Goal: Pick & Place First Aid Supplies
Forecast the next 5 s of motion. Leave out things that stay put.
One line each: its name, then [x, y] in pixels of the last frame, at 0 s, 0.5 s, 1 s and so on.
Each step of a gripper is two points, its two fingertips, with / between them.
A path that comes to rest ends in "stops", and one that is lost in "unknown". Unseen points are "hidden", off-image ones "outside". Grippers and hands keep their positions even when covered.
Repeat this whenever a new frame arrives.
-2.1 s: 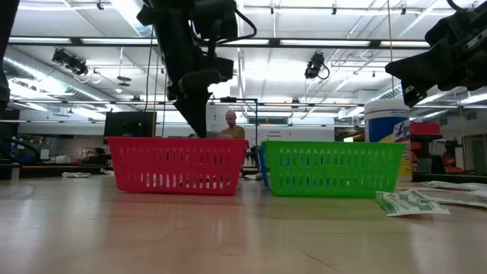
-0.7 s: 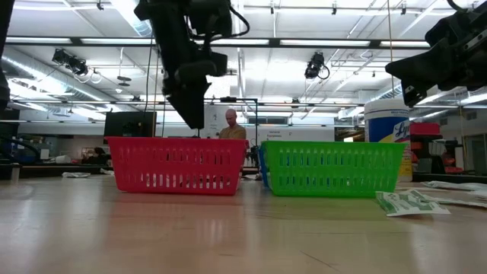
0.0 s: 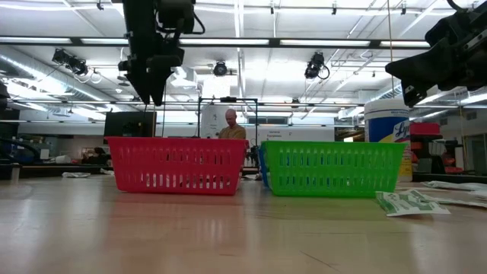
robot's left gripper: [148, 104]/[158, 105] [139, 108]/[153, 110] [122, 115]/[137, 119] [112, 126]/[128, 129] [79, 144]/[95, 151] [69, 161]/[87, 169] [69, 167]/[90, 173] [75, 167]/[94, 174] [80, 157]/[91, 162] [96, 148]/[82, 153] [105, 153]/[74, 149]

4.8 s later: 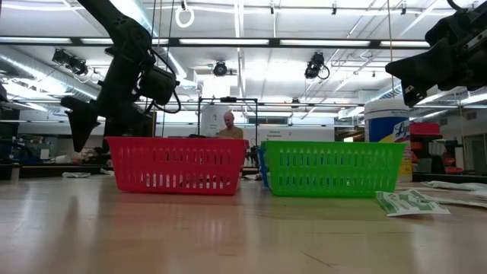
small white packet: [76, 175] [76, 175] [76, 175] [76, 175] [76, 175] [75, 175] [70, 175] [64, 175] [72, 167] [103, 149] [134, 131]
robot's left gripper: [103, 152]/[77, 150] [96, 155]/[64, 153] [94, 161]/[63, 163] [90, 166]/[58, 169] [90, 172]/[56, 175] [88, 175]/[56, 176] [81, 176]/[62, 176] [77, 176]/[67, 176] [73, 177]/[72, 177] [91, 168]/[90, 168] [151, 139]/[151, 139]

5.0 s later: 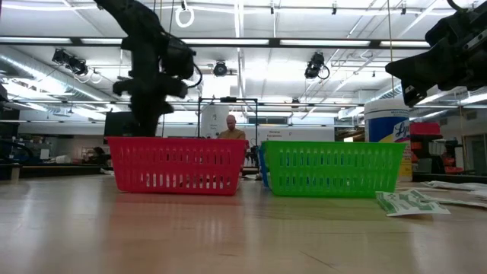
small white packet: [134, 131] [193, 113] [208, 112] [183, 180] stops
robot's left gripper: [151, 139]/[151, 139] [202, 105]/[202, 105] [217, 103]/[216, 102] [219, 113]/[216, 111] [220, 107]/[214, 101] [188, 114]/[190, 112] [155, 128]/[160, 131] [137, 151]/[138, 155] [134, 154]/[132, 159] [116, 147]/[116, 153] [120, 150]/[120, 150]

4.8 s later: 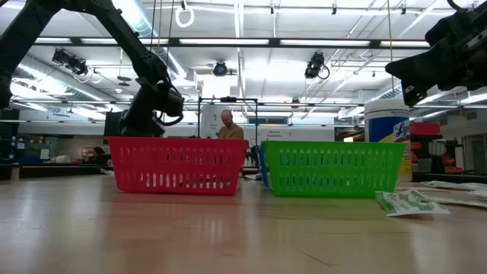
robot's left gripper: [119, 148]/[119, 151] [117, 150]/[117, 150] [113, 165]/[113, 165] [112, 173]/[112, 173] [115, 175]/[115, 175] [140, 175]/[140, 175] [150, 175]/[150, 175] [162, 170]/[162, 170] [174, 139]/[175, 139] [178, 138]/[173, 139] [176, 144]/[171, 145]

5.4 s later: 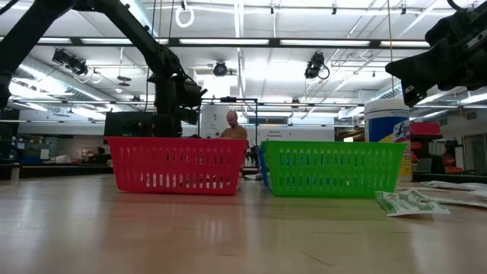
small white packet: hidden hidden hidden hidden hidden hidden hidden [187, 126] [197, 122] [208, 115] [200, 128]
robot's left gripper: [173, 157]/[167, 156] [167, 168]/[160, 168] [166, 168]/[158, 168] [163, 174]/[153, 175] [162, 177]/[153, 178] [159, 177]/[154, 178] [164, 168]/[159, 169] [184, 136]/[179, 137] [203, 124]/[197, 124] [213, 118]/[206, 116] [198, 132]/[191, 128]

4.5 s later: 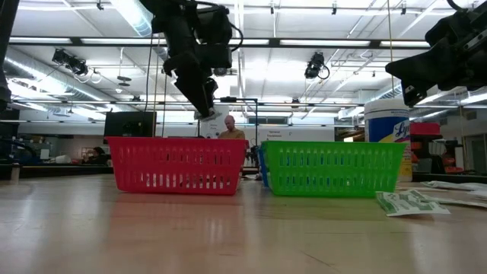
small white packet: [208, 115] [200, 128] [193, 141] [185, 153] [179, 163] [173, 173] [169, 180] stops
robot's left gripper: [213, 118]/[206, 116] [198, 132]/[191, 128] [188, 145]/[181, 144] [194, 144]/[186, 143] [201, 138]/[196, 131] [206, 106]/[203, 100] [183, 96]/[181, 93] [181, 103]/[179, 101] [186, 101]/[186, 99] [192, 113]/[187, 113] [194, 131]/[193, 129]

